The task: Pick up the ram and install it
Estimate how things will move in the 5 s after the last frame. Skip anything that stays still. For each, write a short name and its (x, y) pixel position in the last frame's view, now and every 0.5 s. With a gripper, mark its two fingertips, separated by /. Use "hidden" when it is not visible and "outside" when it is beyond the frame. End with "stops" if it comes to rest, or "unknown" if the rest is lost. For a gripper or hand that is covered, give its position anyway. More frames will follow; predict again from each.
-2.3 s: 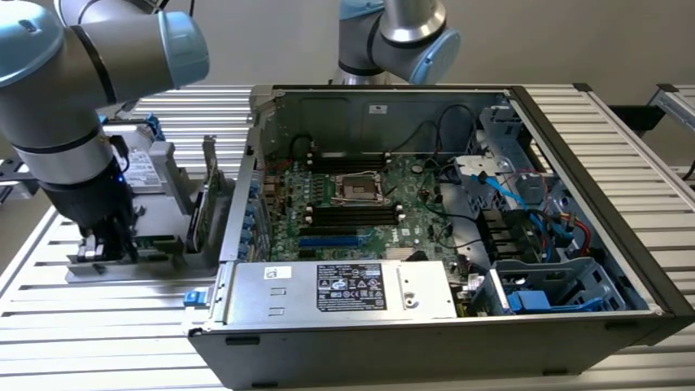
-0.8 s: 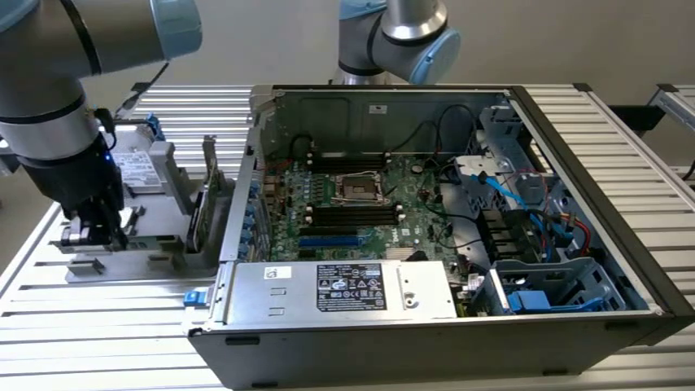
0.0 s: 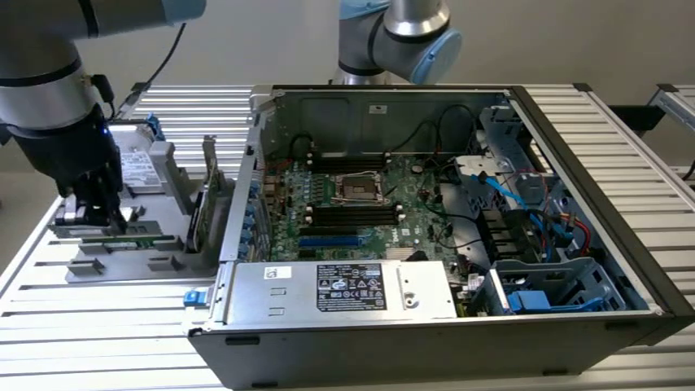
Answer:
green RAM stick: (104, 230) (109, 217) (116, 205) (126, 192) (140, 180) (155, 168) (171, 156) (187, 145) (207, 142) (228, 142) (250, 144)
gripper: (116, 230)/(115, 232) (119, 218)/(118, 221) (127, 206)/(126, 209) (138, 193)/(137, 195) (150, 178)/(149, 181) (163, 163)/(163, 166) (179, 149)/(178, 151) (199, 143)/(198, 146) (220, 142)/(220, 145) (241, 142)/(241, 145) (262, 143)/(262, 146)

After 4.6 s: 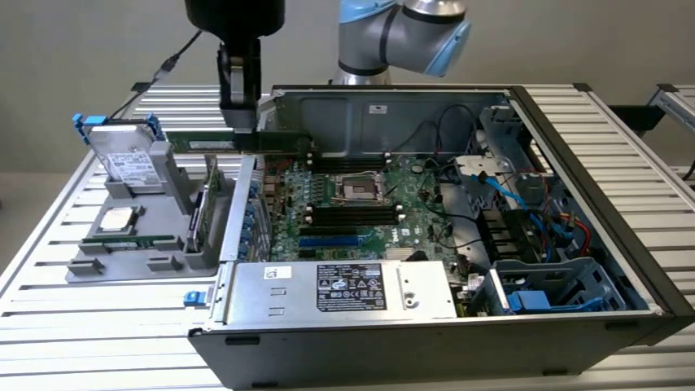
green RAM stick: (232, 142) (255, 145) (277, 149) (300, 154) (320, 157) (336, 160) (350, 162) (352, 165) (355, 168) (357, 170) (360, 172)
gripper: (245, 142)/(245, 144) (266, 144)/(267, 146) (289, 149)/(289, 152) (310, 154)/(310, 157) (330, 158)/(330, 160) (348, 160)/(348, 162) (359, 162)/(360, 164) (364, 164)/(365, 166) (365, 167)/(366, 169) (367, 170)/(367, 173) (368, 173)/(369, 175)

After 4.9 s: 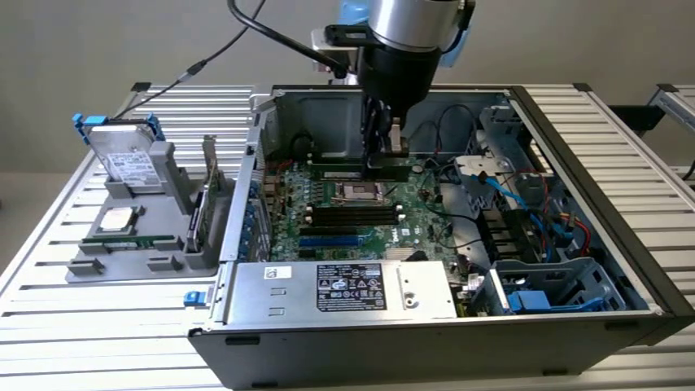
green RAM stick: (359, 173) (361, 171) (362, 170) (364, 171) (361, 173) (359, 176) (358, 181) (357, 185) (357, 190) (356, 194) (356, 200)
gripper: (368, 173)/(368, 175) (369, 172)/(370, 174) (369, 170)/(370, 173) (373, 171)/(373, 173) (368, 174)/(368, 176) (366, 177)/(366, 179) (365, 181)/(365, 183) (364, 185)/(365, 187) (364, 189)/(364, 191) (364, 194)/(364, 196) (363, 198)/(364, 200)

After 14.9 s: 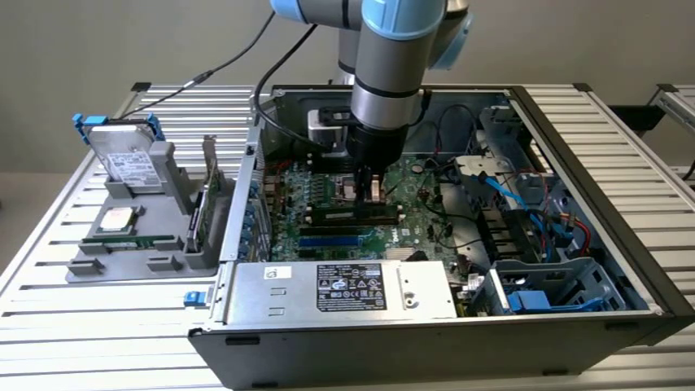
gripper: (359, 213)/(360, 215) (359, 214)/(360, 216) (359, 215)/(359, 217) (359, 213)/(360, 218) (358, 207)/(361, 222) (358, 198)/(362, 221) (357, 192)/(361, 215) (357, 188)/(361, 211) (357, 188)/(361, 211) (358, 194)/(360, 207) (358, 199)/(359, 202)

